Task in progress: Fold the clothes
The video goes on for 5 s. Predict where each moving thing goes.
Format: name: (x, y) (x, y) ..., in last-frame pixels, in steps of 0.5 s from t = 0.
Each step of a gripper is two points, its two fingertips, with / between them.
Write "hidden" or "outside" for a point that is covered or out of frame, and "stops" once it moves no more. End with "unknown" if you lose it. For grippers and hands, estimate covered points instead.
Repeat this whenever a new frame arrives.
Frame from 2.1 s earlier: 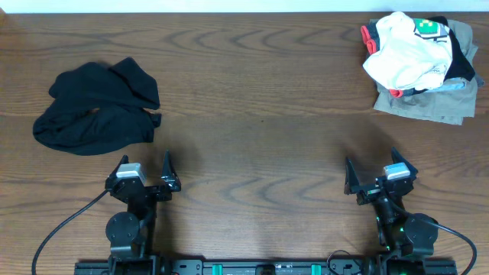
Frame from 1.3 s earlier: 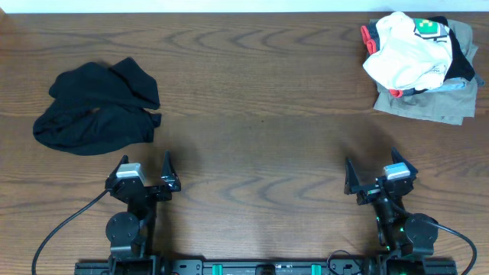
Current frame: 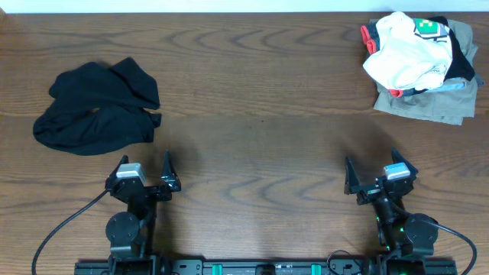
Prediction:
black t-shirt: (100, 108) (100, 108) (100, 108) (100, 108) (100, 108) (100, 108) (100, 108) (101, 107) (116, 69) (149, 69) (153, 79)
robot's left gripper: (129, 156)/(169, 152) (129, 156)/(169, 152) (131, 153)/(169, 149) (126, 123)/(166, 118) (131, 108)/(171, 107) (122, 129)/(147, 119) (130, 135)/(145, 129) (137, 128)/(137, 128) (102, 10)/(102, 9) outside outside
robot's right gripper: (347, 157)/(389, 148) (346, 157)/(388, 146) (347, 153)/(389, 143) (343, 115)/(383, 100) (326, 82)/(355, 70) (322, 86)/(345, 77) (324, 89)/(346, 81) (324, 89)/(346, 81) (324, 90)/(346, 82) (286, 94)/(303, 80) (230, 98)/(251, 86)

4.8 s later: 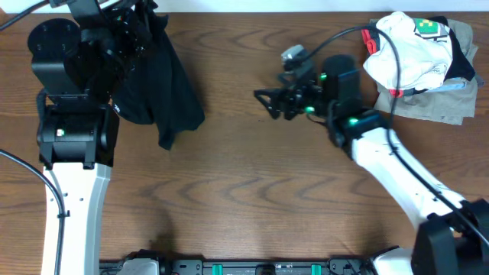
black t-shirt: (151, 82) (158, 74) (155, 75) (157, 75) (163, 76) (170, 80) (178, 80) (192, 66) (197, 78) (195, 103) (206, 93)
robot's left gripper: outside outside outside outside outside outside (143, 12)/(144, 12) outside (10, 28)/(12, 28) (8, 45)/(10, 44) (30, 29)/(31, 29)
robot's right gripper: (250, 92)/(270, 77) (209, 114)/(232, 99) (202, 119)/(226, 103) (193, 127)/(215, 110) (196, 122)/(217, 108) (201, 119)/(214, 110) (234, 100)/(234, 100) (307, 28)/(307, 28) (339, 5)/(339, 5) (383, 3)/(383, 3) (390, 6)/(390, 6)

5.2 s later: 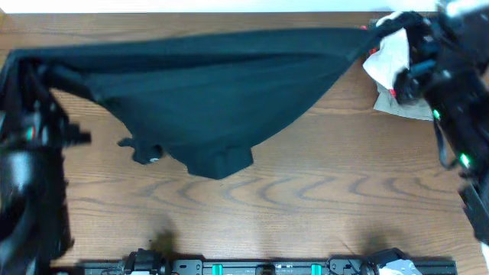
black t-shirt: (210, 89) (221, 102) (231, 114) (236, 119) (237, 127) (238, 130) (238, 130) (238, 130) (238, 130) (237, 130) (230, 129)
robot's left gripper: (16, 53)/(18, 52) (12, 88)/(14, 88) (87, 18)/(89, 18) (142, 7)/(143, 6) (142, 29)/(175, 22) (123, 63)/(160, 54) (145, 121)/(160, 118) (162, 153)/(171, 151) (161, 165)/(181, 162) (171, 166)/(172, 166) (143, 144)/(144, 143)
robot's right gripper: (408, 19)/(408, 19) (449, 50)/(449, 50) (368, 11)/(368, 11) (316, 6)/(316, 6) (283, 24)/(317, 18) (285, 46)/(320, 38) (284, 72)/(317, 64) stops

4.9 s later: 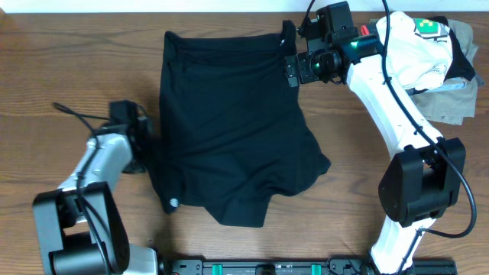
black t-shirt: (234, 130) (215, 125) (215, 125) (215, 125) (214, 124) (210, 121) stops
robot's left gripper: (154, 158)/(155, 157) (109, 116)/(137, 106) (115, 120)/(146, 106) (146, 126)/(177, 116) (149, 129)/(182, 120) (144, 131)/(178, 122) stops
robot's right gripper: (284, 73)/(317, 65) (285, 73)/(317, 66) (288, 113)/(316, 107) (280, 150)/(298, 143) (285, 146)/(285, 146) (258, 119)/(258, 119) (224, 141)/(243, 130) (268, 122)/(285, 118) (260, 130)/(281, 128) (254, 136)/(271, 137) (260, 137)/(260, 137)

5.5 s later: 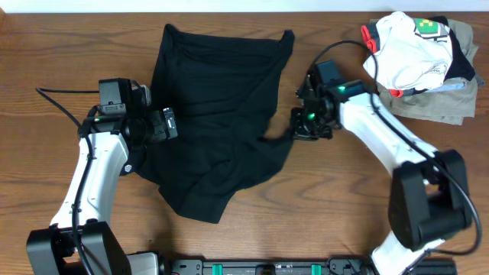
black t-shirt: (209, 121) (215, 124) (215, 125) (215, 125) (215, 125) (216, 125) (216, 125) (216, 125) (218, 125) (220, 124) (223, 124)
robot's right gripper: (292, 136)/(292, 136) (318, 159)/(318, 159) (291, 180)/(300, 178) (283, 154)/(302, 150) (298, 137)/(310, 137) (289, 141)/(299, 139) (277, 149)/(290, 146) (283, 145)/(283, 145) (314, 124)/(314, 124) (318, 138)/(336, 140) (318, 148)/(333, 150)

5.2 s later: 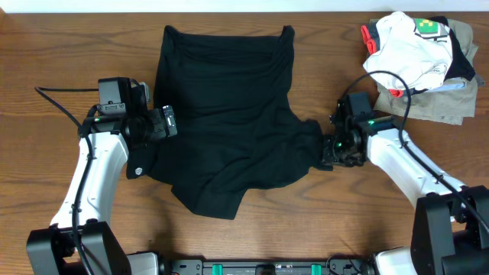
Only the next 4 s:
black t-shirt: (224, 124) (226, 124) (236, 128) (249, 132) (249, 132) (249, 132) (249, 132) (195, 128) (166, 128)
robot's left gripper: (143, 129)/(177, 120) (143, 129)/(177, 120) (143, 129)/(176, 120) (141, 129)/(175, 121) (152, 134)/(175, 129) (191, 114)/(192, 115) (184, 105)/(186, 105) (111, 124)/(120, 119) (102, 144)/(128, 123)
robot's right gripper: (321, 157)/(329, 158) (324, 166)/(326, 167) (349, 175)/(351, 176) (360, 158)/(374, 166) (341, 108)/(365, 112) (335, 106)/(356, 108) (332, 105)/(352, 107) (330, 106)/(350, 108) (287, 118)/(308, 115)

